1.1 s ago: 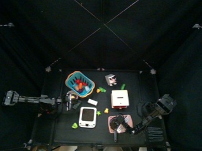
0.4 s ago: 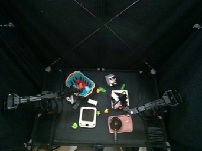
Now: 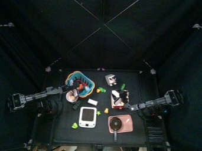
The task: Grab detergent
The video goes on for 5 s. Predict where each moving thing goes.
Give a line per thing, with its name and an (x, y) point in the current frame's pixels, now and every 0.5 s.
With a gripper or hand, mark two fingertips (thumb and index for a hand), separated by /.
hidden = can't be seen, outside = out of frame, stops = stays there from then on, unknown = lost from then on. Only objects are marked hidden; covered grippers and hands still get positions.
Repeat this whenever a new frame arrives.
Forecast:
red round toy: (78, 81) hidden (73, 82) (74, 81) hidden hidden hidden hidden hidden hidden hidden
human hand: outside outside (66, 150)/(71, 144) (65, 150)/(70, 143) (64, 148)/(69, 139) stops
robot's left gripper: (84, 83)/(86, 90) (87, 83)/(88, 90) (89, 84)/(89, 91) (89, 82)/(89, 88) (90, 76)/(90, 83) (89, 76)/(89, 82) (90, 80)/(90, 86) (91, 82)/(90, 88) (90, 82)/(90, 88) (90, 82)/(90, 88) (90, 80)/(90, 85)

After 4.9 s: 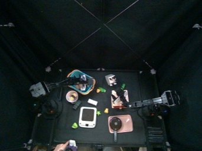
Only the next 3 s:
human hand: (65, 148)/(69, 141) (66, 148)/(71, 140) stops

